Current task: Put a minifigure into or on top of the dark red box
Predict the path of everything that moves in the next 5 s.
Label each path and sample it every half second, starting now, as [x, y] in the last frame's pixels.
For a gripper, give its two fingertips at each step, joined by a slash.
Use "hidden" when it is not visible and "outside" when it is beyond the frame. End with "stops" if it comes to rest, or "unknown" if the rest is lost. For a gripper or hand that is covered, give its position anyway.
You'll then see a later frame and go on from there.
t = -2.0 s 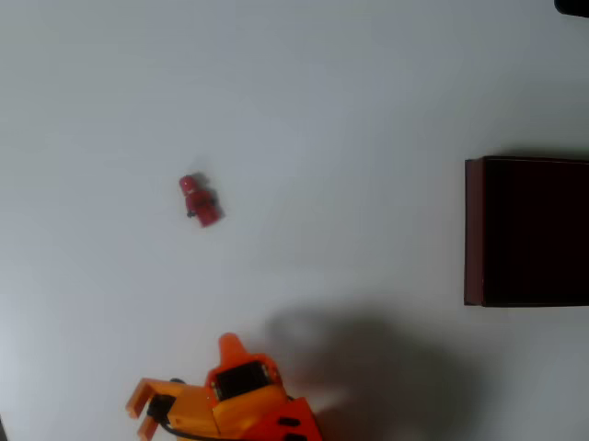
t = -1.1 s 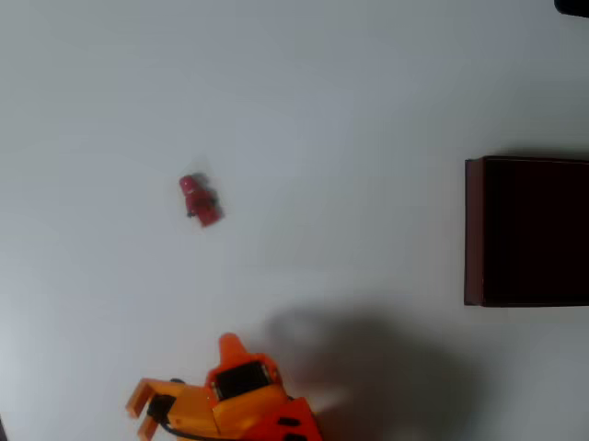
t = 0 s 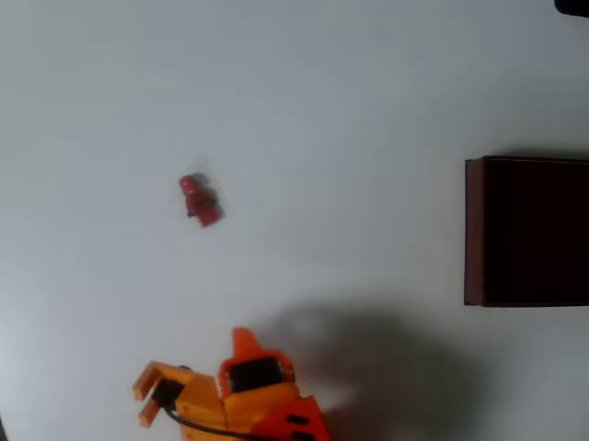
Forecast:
gripper: [240, 338]/[240, 338] [258, 348]/[267, 343] [230, 326]/[257, 314] [210, 275]/[237, 263] [207, 256]/[243, 245] [202, 242]/[238, 234] [201, 225]/[236, 217] [190, 223]/[225, 215] [180, 220]/[214, 211] [178, 209]/[212, 201] [179, 196]/[213, 188]

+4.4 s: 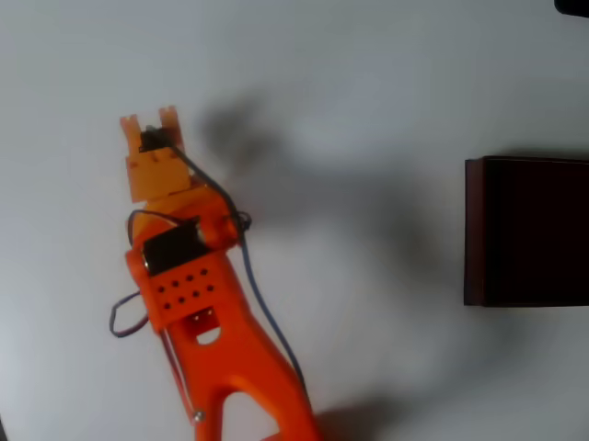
red minifigure: [200, 201] [200, 201] [200, 201] [200, 201] hidden hidden hidden hidden hidden hidden [522, 265]
gripper: [178, 211]/[212, 203] [176, 200]/[210, 192] [186, 210]/[220, 203] [186, 219]/[216, 214] [186, 218]/[199, 216] [189, 222]/[199, 220] [315, 300]/[326, 298] [434, 339]/[446, 338] [522, 306]/[532, 306] [518, 278]/[551, 272] [433, 305]/[457, 293]

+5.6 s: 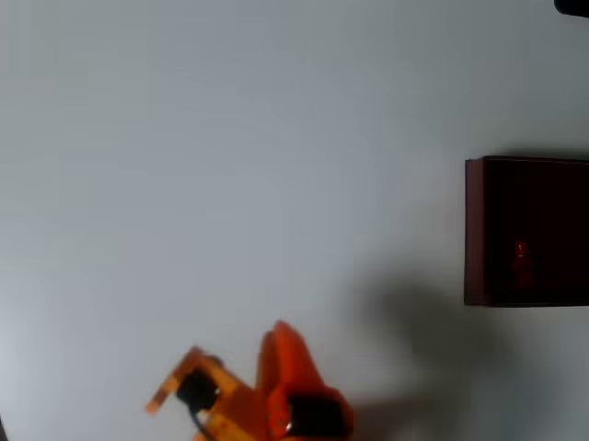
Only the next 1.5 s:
gripper: [271, 330]/[276, 323] [223, 336]/[223, 336] [206, 354]/[206, 354] [205, 354]/[205, 354]

